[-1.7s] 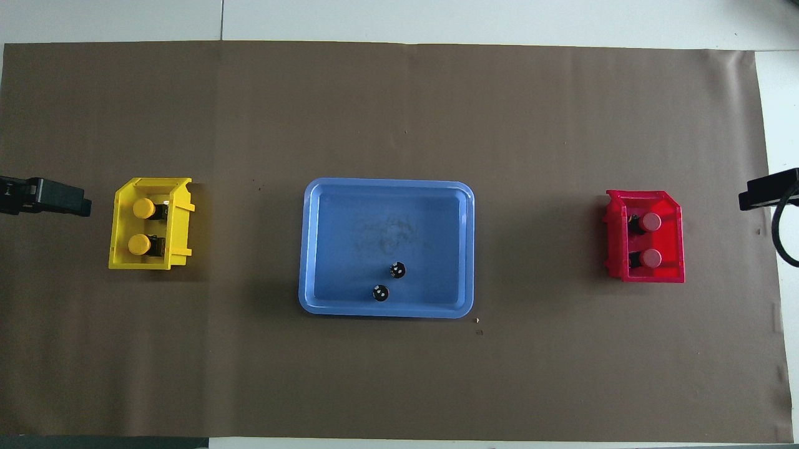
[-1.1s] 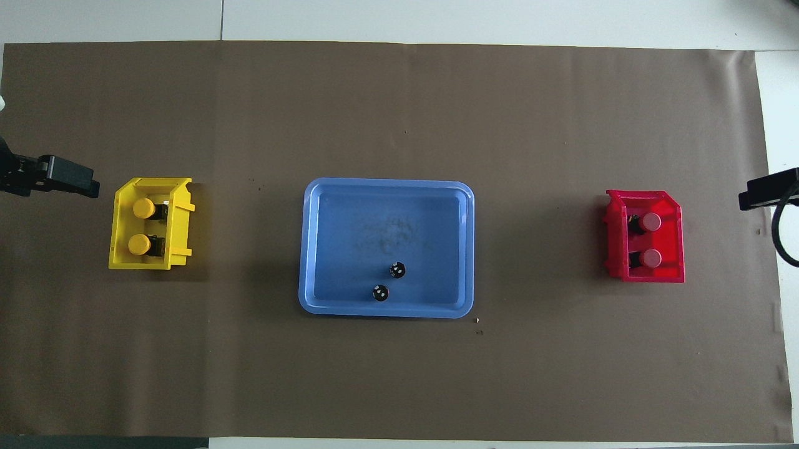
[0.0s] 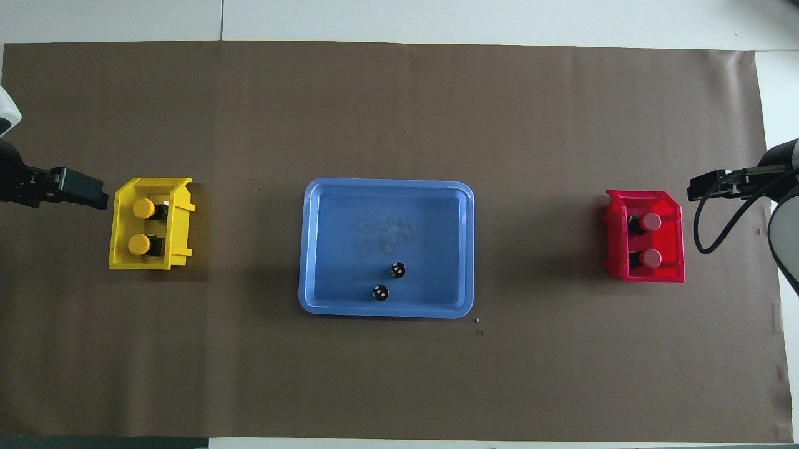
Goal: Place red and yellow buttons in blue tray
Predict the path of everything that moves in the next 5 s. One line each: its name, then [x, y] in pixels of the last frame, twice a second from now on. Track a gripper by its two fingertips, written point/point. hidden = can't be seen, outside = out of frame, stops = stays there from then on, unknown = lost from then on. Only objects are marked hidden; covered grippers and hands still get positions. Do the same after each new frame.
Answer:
yellow button: [150, 208] [150, 208] [150, 208] [150, 208] [150, 208] [150, 208] [150, 208] [150, 208] [150, 208] [216, 201] [295, 202]
red button: [645, 222] [645, 222] [645, 222] [645, 222] [648, 220] [646, 207] [595, 177] [436, 188] hidden hidden [403, 220]
robot's left gripper: [100, 201]/[36, 200] [104, 206]/[41, 205] [107, 210]/[44, 209] [107, 211]/[45, 210] [107, 211]/[45, 210] [122, 200]/[71, 202] [144, 203]/[106, 205] [157, 209]/[120, 211] [153, 207]/[132, 208] [170, 179]/[146, 181] [304, 195]/[283, 199]
robot's right gripper: [740, 191]/[691, 193] [684, 187]/[646, 189] [668, 205]/[633, 206] [666, 216]/[633, 218] [656, 218]/[636, 220] [681, 201]/[659, 203] [608, 159]/[583, 161] [440, 187]/[418, 185] [415, 213]/[394, 211] [416, 218]/[394, 215] [516, 174]/[468, 170]

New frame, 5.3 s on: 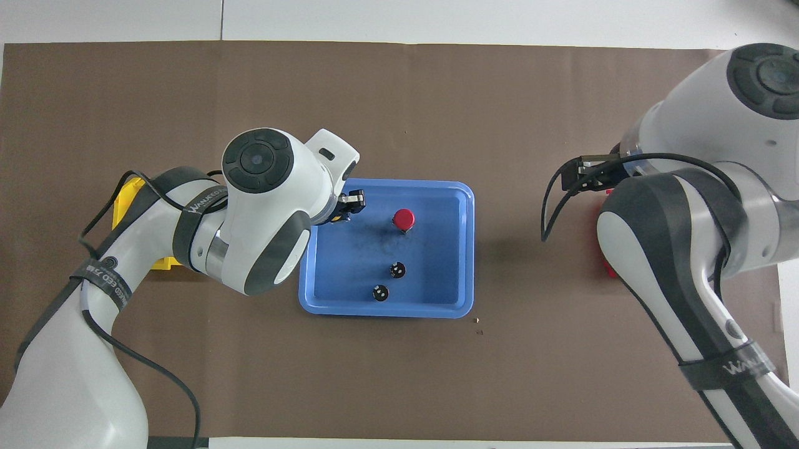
yellow button: [343, 210] hidden [360, 222] stops
yellow button: hidden [145, 244] hidden [145, 244] [145, 244] [145, 244] [145, 244] [145, 244] [146, 244] [193, 205] [317, 221]
red button: hidden [645, 258] [645, 258] [645, 258] [645, 258] [645, 258] [659, 237] [571, 188] hidden hidden hidden
robot's left gripper: [342, 208]/[321, 212] [369, 222]/[348, 225] [363, 214]/[320, 222] [189, 200]/[128, 200] [74, 199]/[10, 197] [116, 205]/[62, 205] [134, 225]/[96, 226] [153, 242]/[117, 243] [149, 242]/[130, 243] [185, 199]/[161, 202] [325, 215]/[304, 218]
robot's right gripper: [621, 187]/[569, 187] [682, 230]/[637, 234] [681, 238]/[645, 241] [667, 242]/[637, 245] [664, 251]/[635, 254] [656, 257]/[636, 259] [688, 230]/[666, 234] [579, 182]/[555, 183] [475, 195]/[453, 193] [466, 211]/[445, 210] [465, 220]/[438, 220]

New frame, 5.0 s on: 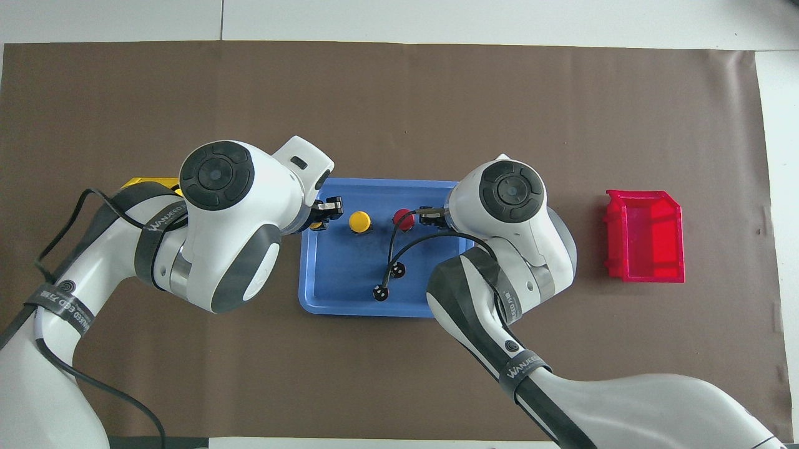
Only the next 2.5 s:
robot's left gripper: [325, 215]/[305, 218] [332, 218]/[312, 222] [316, 198]/[266, 209] [182, 181]/[123, 183] [100, 182]/[39, 181] [93, 179]/[29, 179]
robot's right gripper: [465, 220]/[438, 220] [541, 192]/[489, 186] [675, 209]/[609, 202] [792, 223]/[717, 215] outside/[755, 214] outside/[746, 214]

